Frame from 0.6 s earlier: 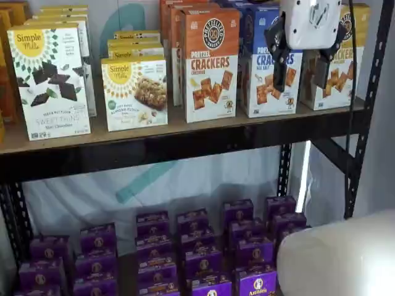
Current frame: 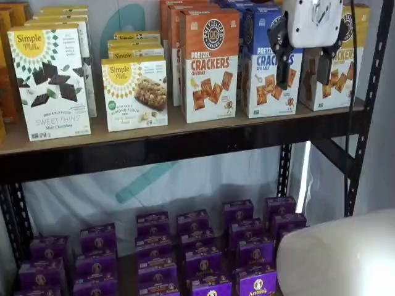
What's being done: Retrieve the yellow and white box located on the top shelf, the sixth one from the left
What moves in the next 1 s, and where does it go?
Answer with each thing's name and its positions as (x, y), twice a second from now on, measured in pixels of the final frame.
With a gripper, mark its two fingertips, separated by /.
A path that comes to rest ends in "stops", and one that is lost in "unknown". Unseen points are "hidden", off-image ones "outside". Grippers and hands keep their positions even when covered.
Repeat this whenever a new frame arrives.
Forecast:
robot gripper with black fingers: (283, 88)/(323, 83) (296, 75)/(334, 67) (308, 57)/(344, 45)

